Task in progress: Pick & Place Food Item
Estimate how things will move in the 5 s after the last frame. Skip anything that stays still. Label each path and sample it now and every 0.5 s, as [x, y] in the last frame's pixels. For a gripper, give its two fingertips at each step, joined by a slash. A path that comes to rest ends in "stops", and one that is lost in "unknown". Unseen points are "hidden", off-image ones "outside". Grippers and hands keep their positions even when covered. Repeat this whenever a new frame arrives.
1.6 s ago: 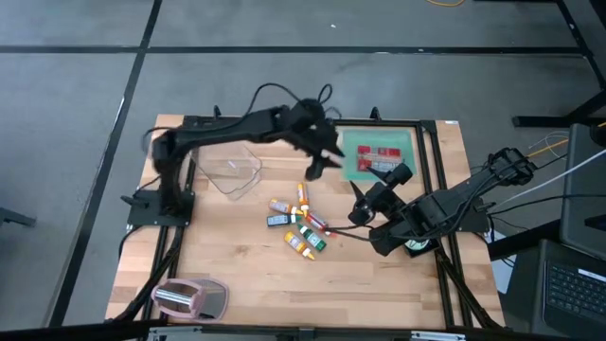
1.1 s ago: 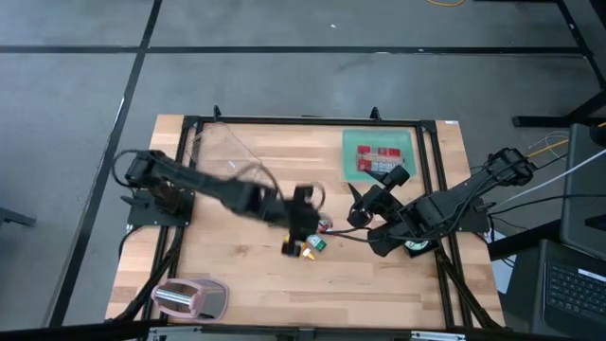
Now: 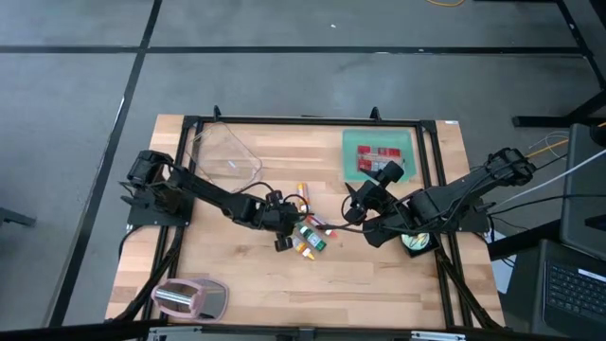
dark bottle with green cap: hidden hidden hidden [294, 208] [262, 185] [244, 185] [249, 202] [274, 218] [290, 221] [296, 220] [300, 220]
robot's left gripper: [293, 216]/[295, 226] [292, 216]/[293, 225] [295, 217]/[296, 223] [300, 207]/[302, 213] [263, 172]/[266, 178] [240, 175]/[244, 181] [253, 199]/[254, 206] [280, 209]/[281, 216] [300, 215]/[302, 222] [307, 211]/[308, 218] [308, 213]/[309, 220]

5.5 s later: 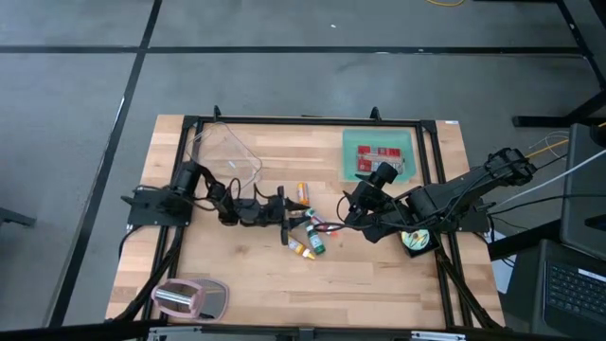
robot's left gripper: [310, 209]/[311, 218] [313, 216]/[312, 224] [316, 209]/[316, 220] [320, 212]/[320, 223] [323, 211]/[322, 221] [321, 214]/[321, 219] [322, 213]/[322, 214] [309, 212]/[309, 222] [309, 216]/[309, 224] [306, 215]/[307, 222] [312, 216]/[312, 221]

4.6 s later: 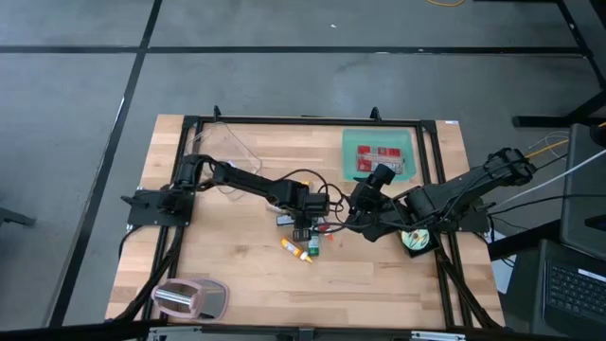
dark bottle with green cap: [292, 220] [292, 221] [293, 218] hidden hidden [269, 176] [239, 161] [237, 158] [219, 151] [219, 142] [219, 141]
robot's left gripper: [308, 215]/[308, 222] [312, 217]/[312, 222] [311, 217]/[311, 218] [329, 209]/[329, 211] [315, 189]/[315, 190] [275, 171]/[275, 171] [242, 154]/[242, 154] [235, 151]/[235, 151] [214, 140]/[214, 141] [219, 128]/[220, 128] [233, 124]/[233, 124]

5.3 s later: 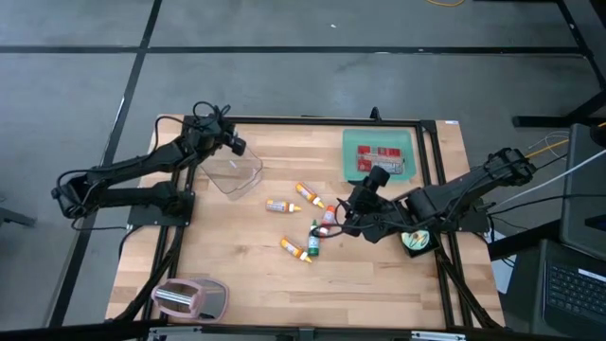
robot's left gripper: [235, 125]/[235, 125] [230, 129]/[230, 129] [220, 136]/[220, 136] [219, 132]/[219, 132] [223, 132]/[223, 133] [223, 134]/[229, 137] [220, 130]/[228, 134] [223, 124]/[230, 130] [249, 159]/[252, 169] [281, 191]/[281, 202] [291, 206]/[290, 217]

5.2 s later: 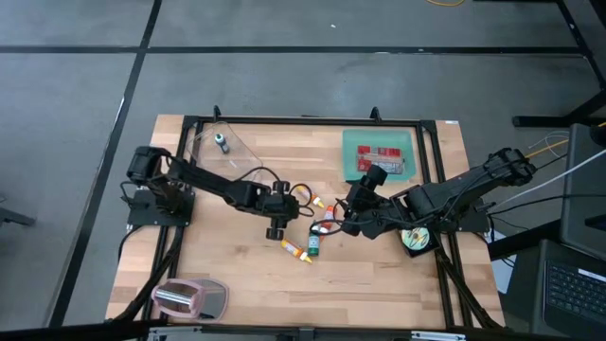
robot's left gripper: [292, 208]/[291, 219] [299, 203]/[299, 213] [301, 206]/[300, 216] [301, 207]/[300, 213] [298, 207]/[297, 214] [293, 207]/[293, 214] [293, 209]/[292, 213] [295, 206]/[295, 207] [301, 188]/[301, 189] [277, 159]/[277, 159] [236, 152]/[236, 153]

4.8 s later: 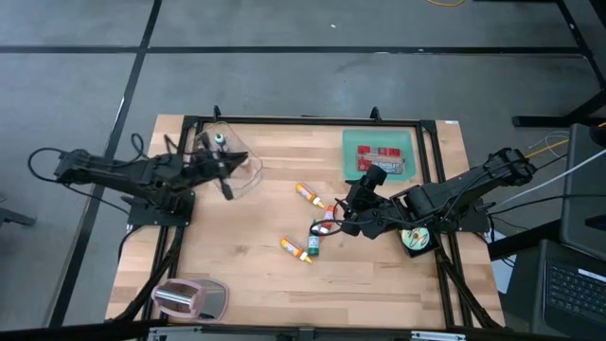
yellow squeeze bottle: [243, 161] [217, 160] [205, 150] [201, 146] [206, 146] [217, 149] [223, 152] [226, 152] [226, 149] [228, 146] [230, 145]
robot's left gripper: [249, 154]/[249, 154] [222, 150]/[222, 150] [207, 137]/[207, 137] [196, 130]/[196, 130] [211, 135]/[211, 135] [218, 140]/[218, 140] [226, 146]/[227, 146] [232, 147]/[232, 148] [228, 139]/[228, 139] [233, 135]/[233, 135] [235, 135]/[235, 135]

